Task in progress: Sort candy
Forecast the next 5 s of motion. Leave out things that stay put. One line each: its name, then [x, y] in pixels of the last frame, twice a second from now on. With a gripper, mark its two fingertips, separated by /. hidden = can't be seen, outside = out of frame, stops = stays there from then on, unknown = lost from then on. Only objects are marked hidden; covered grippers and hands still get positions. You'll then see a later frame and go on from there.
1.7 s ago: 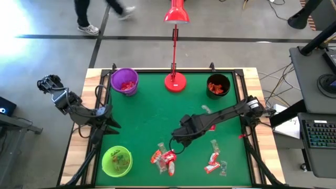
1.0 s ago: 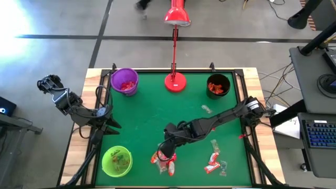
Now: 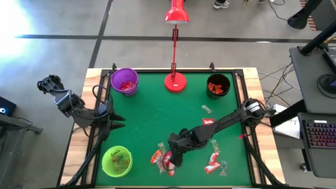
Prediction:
robot's left gripper: [125, 121]/[125, 125] [126, 117]/[127, 122] [126, 117]/[127, 122] [127, 117]/[127, 122] [127, 117]/[127, 122] [127, 118]/[127, 122] [127, 118]/[128, 122] [124, 97]/[127, 102] [114, 77]/[118, 80] [108, 69]/[113, 70] [104, 65]/[109, 67]
robot's right gripper: [172, 155]/[175, 149] [174, 157]/[174, 150] [172, 160]/[171, 153] [172, 160]/[171, 154] [171, 156]/[171, 154] [179, 154]/[179, 153] [195, 126]/[196, 125] [205, 98]/[206, 97] [218, 77]/[218, 77] [222, 74]/[223, 74] [208, 69]/[209, 68]

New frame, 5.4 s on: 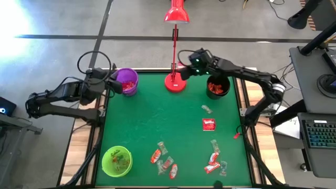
red candy packet: [181, 66] [162, 66] [144, 67] [144, 70] [144, 71] [144, 70] [129, 73] [121, 77] [121, 82] [121, 83] [120, 84]
robot's left gripper: [113, 70]/[117, 72] [124, 75]/[129, 77] [137, 73]/[141, 74] [143, 68]/[146, 69] [144, 69]/[146, 69] [145, 69]/[145, 69] [127, 71]/[128, 71] [120, 76]/[120, 76] [118, 75]/[122, 77] stops
robot's right gripper: [184, 70]/[185, 69] [161, 73]/[162, 72] [148, 70]/[148, 69] [148, 72]/[148, 71] [148, 72]/[148, 72] [148, 71]/[149, 69] [159, 77]/[161, 72] [183, 91]/[186, 87] [186, 106]/[188, 101] [174, 127]/[175, 122] [165, 139]/[167, 134]

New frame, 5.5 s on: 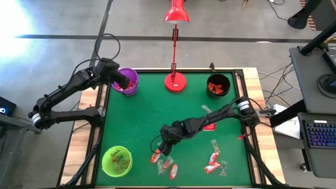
clear-wrapped candy: [162, 148] [162, 148] [161, 144] [159, 141] [156, 130] [149, 107] [149, 98] [150, 97] [150, 97] [147, 102] [134, 123]
robot's left gripper: [120, 73]/[124, 75] [124, 76]/[127, 78] [123, 75]/[126, 77] [124, 77]/[128, 79] [136, 87]/[138, 89] [141, 94]/[141, 97] [145, 96]/[146, 98] [150, 98]/[150, 101] [150, 99]/[150, 99] [146, 103]/[146, 103] [132, 121]/[132, 121]
robot's right gripper: [162, 146]/[166, 142] [162, 146]/[165, 141] [162, 150]/[165, 146] [165, 148]/[165, 147] [156, 127]/[156, 127] [150, 105]/[150, 105] [150, 102]/[150, 102] [152, 101]/[153, 100] [153, 101]/[153, 101] [153, 107]/[155, 103] [159, 123]/[160, 118]

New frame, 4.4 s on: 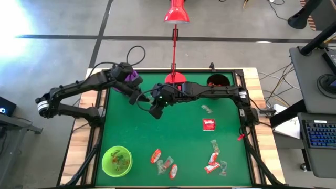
clear-wrapped candy: [150, 98] [137, 119] [124, 142] [116, 157] stops
robot's left gripper: [149, 101]/[149, 101] [134, 116]/[134, 116] [117, 143]/[117, 143] [114, 154]/[114, 156] [120, 149]/[119, 153] [131, 132]/[132, 136] [132, 128]/[133, 132] [132, 127]/[133, 132] [133, 127]/[134, 131] [132, 127]/[134, 131] [131, 121]/[133, 125]
robot's right gripper: [152, 103]/[154, 100] [158, 121]/[160, 116] [159, 127]/[161, 123] [168, 131]/[170, 127] [167, 143]/[167, 138] [162, 146]/[163, 141] [156, 151]/[155, 147] [159, 154]/[157, 150] [160, 155]/[158, 151] [158, 147]/[158, 147] [169, 131]/[169, 131]

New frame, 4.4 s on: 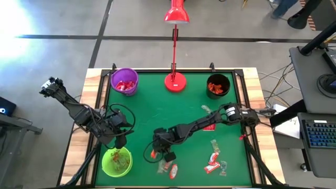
orange and white candy: [155, 152] hidden hidden hidden hidden hidden hidden [222, 91] hidden [222, 91] [222, 91]
robot's left gripper: [133, 127]/[134, 131] [131, 123]/[133, 128] [129, 108]/[132, 112] [122, 92]/[125, 95] [111, 78]/[115, 81] [106, 74]/[110, 76] [105, 74]/[109, 76] [105, 74]/[110, 76] [108, 76]/[112, 79] [107, 76]/[111, 78] [108, 78]/[112, 80]
robot's right gripper: [158, 149]/[158, 148] [165, 136]/[165, 136] [182, 110]/[182, 110] [197, 89]/[197, 89] [211, 83]/[211, 82] [222, 87]/[222, 87] [223, 86]/[223, 85] [222, 85]/[225, 84] [214, 100]/[218, 98] [217, 123]/[222, 121] [213, 141]/[218, 139]

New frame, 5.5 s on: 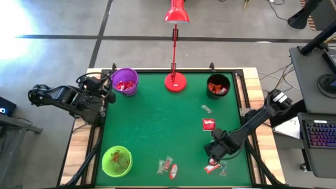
clear-wrapped candy: [214, 146] [210, 145] [205, 144] [185, 131] [170, 122] [166, 121] [166, 121] [162, 122] [156, 125] [139, 137] [122, 153]
robot's left gripper: [108, 78]/[113, 80] [109, 78]/[113, 80] [118, 87]/[121, 90] [132, 95]/[135, 101] [150, 112]/[151, 118] [163, 118]/[163, 124] [167, 119]/[167, 123] [167, 121]/[167, 121] [166, 121]/[166, 121] [140, 137]/[140, 137] [115, 159]/[115, 159]
robot's right gripper: [214, 147]/[219, 145] [215, 151]/[217, 150] [206, 148]/[206, 148] [185, 131]/[185, 131] [169, 124]/[169, 124] [165, 122]/[165, 122] [165, 124]/[165, 124] [165, 123]/[165, 123] [163, 125]/[165, 121] [171, 138]/[173, 133] [174, 138]/[176, 133]

